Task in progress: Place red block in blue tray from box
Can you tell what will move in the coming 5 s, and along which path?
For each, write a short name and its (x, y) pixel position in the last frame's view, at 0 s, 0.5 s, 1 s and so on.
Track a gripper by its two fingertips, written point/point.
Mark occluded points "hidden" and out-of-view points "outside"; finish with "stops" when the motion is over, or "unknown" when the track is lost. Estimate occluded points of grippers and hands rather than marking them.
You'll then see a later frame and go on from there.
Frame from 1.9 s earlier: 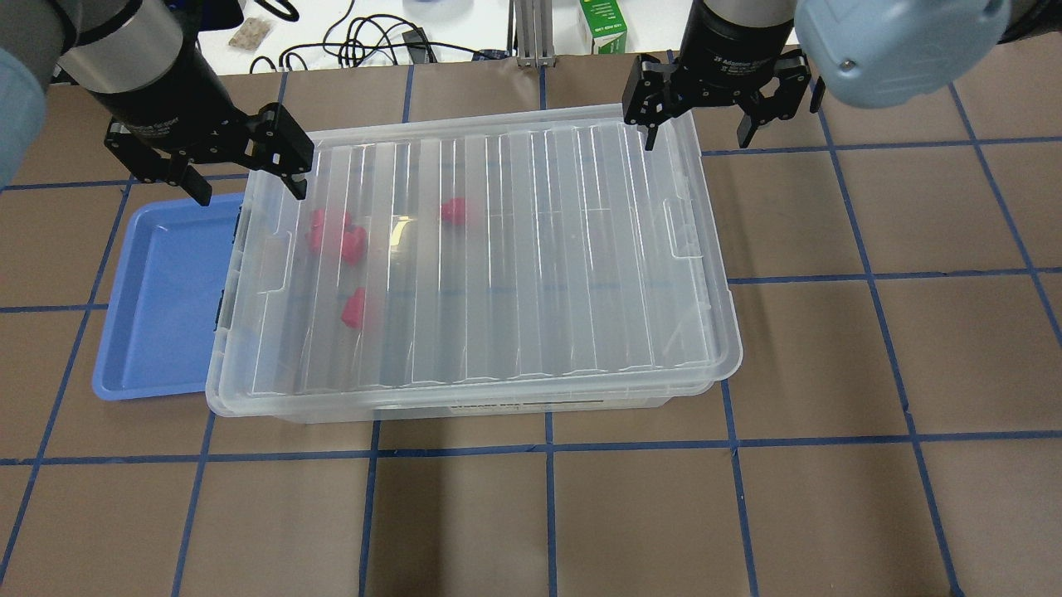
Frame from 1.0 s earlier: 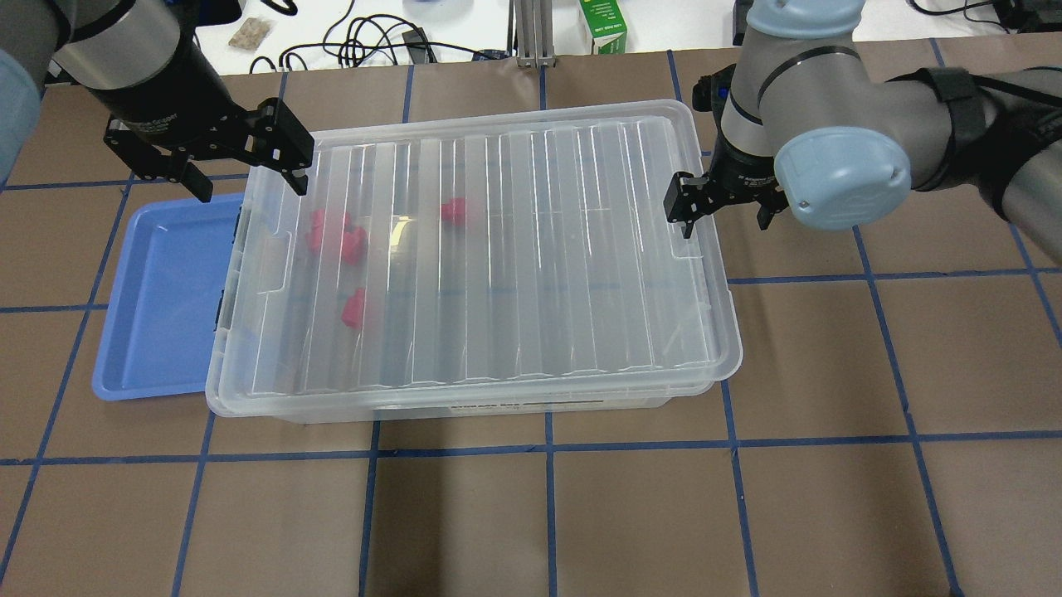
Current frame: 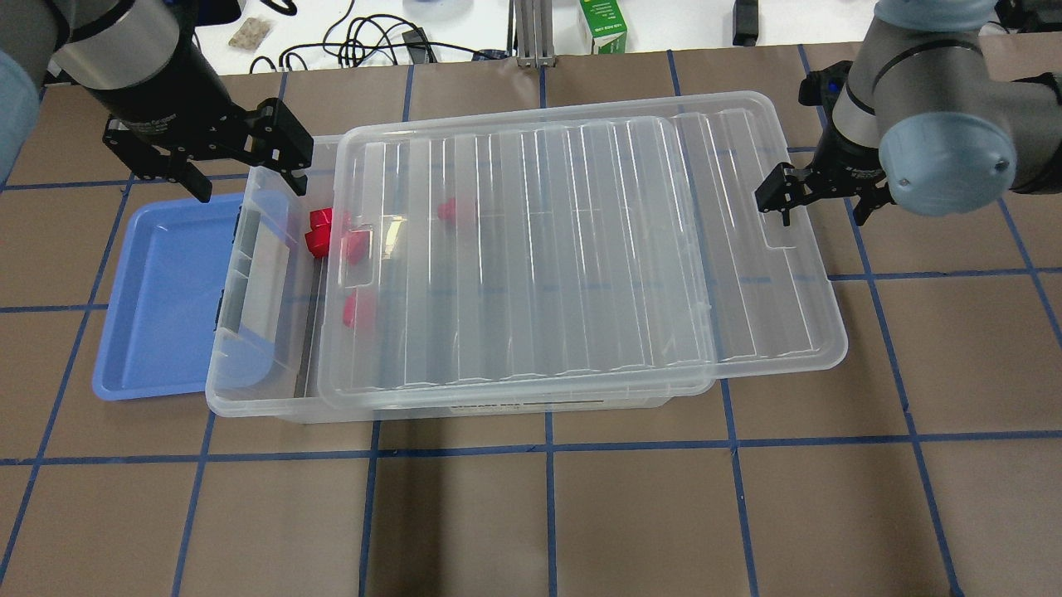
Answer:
clear plastic lid: (571, 250) (609, 249) (636, 247) (647, 245) stops
robot's left gripper: (214, 195)/(301, 189) (221, 202)/(307, 196) (236, 218)/(317, 216) (269, 264)/(340, 270) (303, 301)/(364, 312) (323, 315)/(380, 326) (313, 322)/(370, 329) (318, 330)/(374, 333) (327, 328)/(379, 330) (338, 320)/(376, 322) (340, 310)/(377, 312)
robot's right gripper: (782, 222)/(853, 219) (824, 219)/(898, 220) (855, 219)/(931, 221) (872, 213)/(949, 214) (795, 145)/(883, 138) (694, 164)/(783, 155) stops

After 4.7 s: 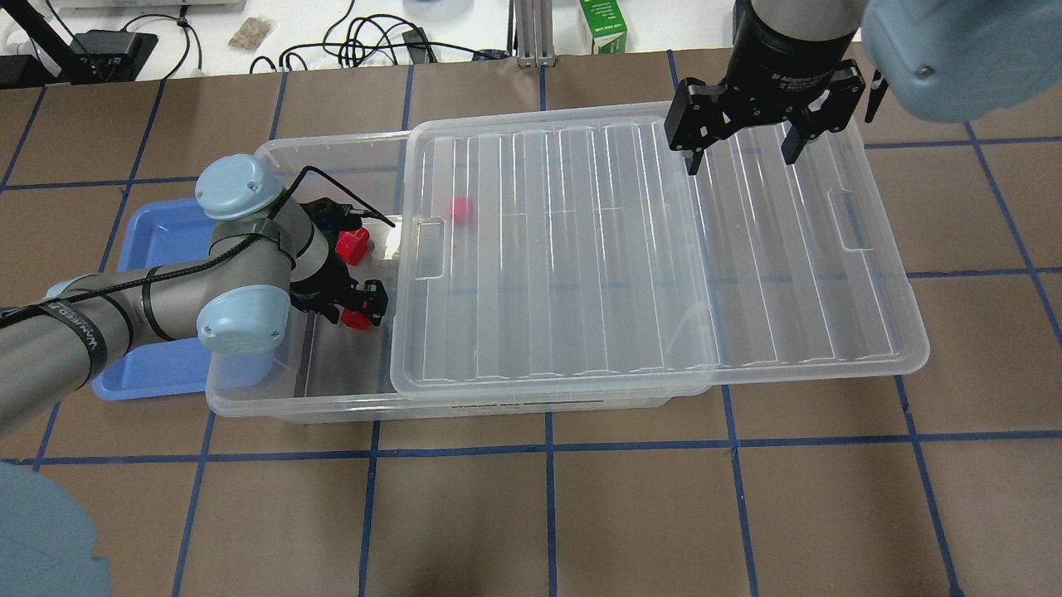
clear plastic lid: (647, 245) (647, 245) (647, 245) (647, 245) (647, 245) (647, 245) (647, 245) (596, 250) (543, 254) (499, 258) (481, 259)
red block: (357, 308) (357, 308) (350, 296) (309, 263) (227, 223) (146, 239) (168, 274) (178, 283) (187, 290) stops
robot's left gripper: (338, 317)/(377, 318) (343, 310)/(376, 312) (344, 300)/(364, 301) (309, 264)/(332, 265) (220, 222)/(246, 222) (139, 241)/(162, 242) (160, 275)/(180, 276) (176, 291)/(199, 293) (114, 250)/(169, 251) (143, 170)/(215, 176) (245, 165)/(329, 164)
robot's right gripper: (693, 165)/(782, 157) (693, 166)/(782, 157) (696, 165)/(785, 157) (696, 167)/(785, 158) (758, 151)/(847, 146) (928, 159)/(1013, 156) (931, 207)/(1004, 208) (888, 233)/(957, 232) (800, 231)/(868, 223) (744, 231)/(810, 218) (727, 232)/(794, 218)

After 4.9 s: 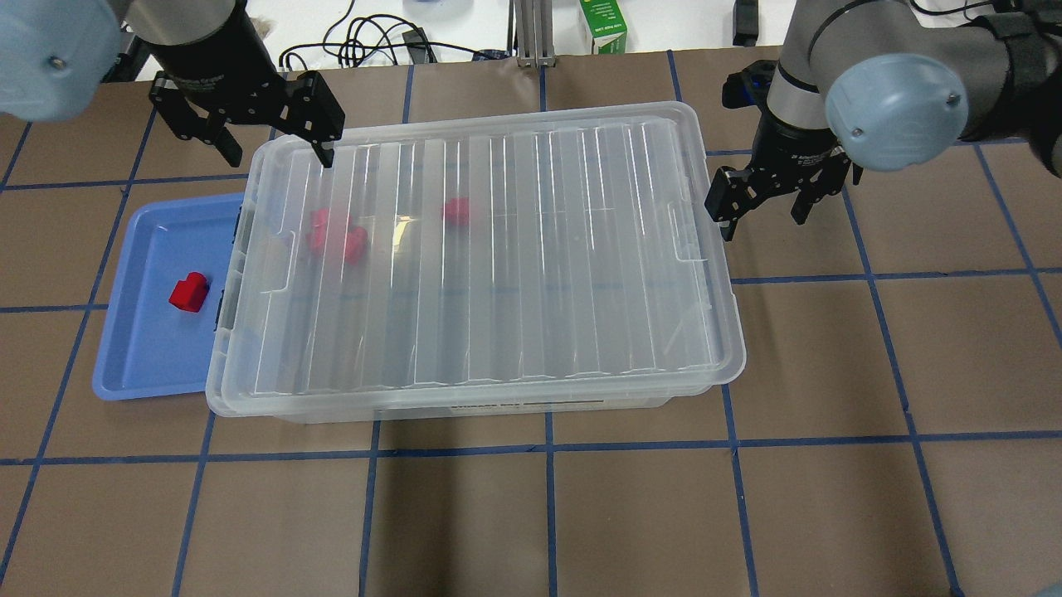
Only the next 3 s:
robot's left gripper: (239, 162)/(323, 163) (219, 189)/(305, 191) (197, 193)/(284, 198) (192, 190)/(280, 196) stops
robot's right gripper: (728, 232)/(795, 218) (741, 188)/(814, 172) (708, 137)/(799, 124) (691, 157)/(783, 147) stops

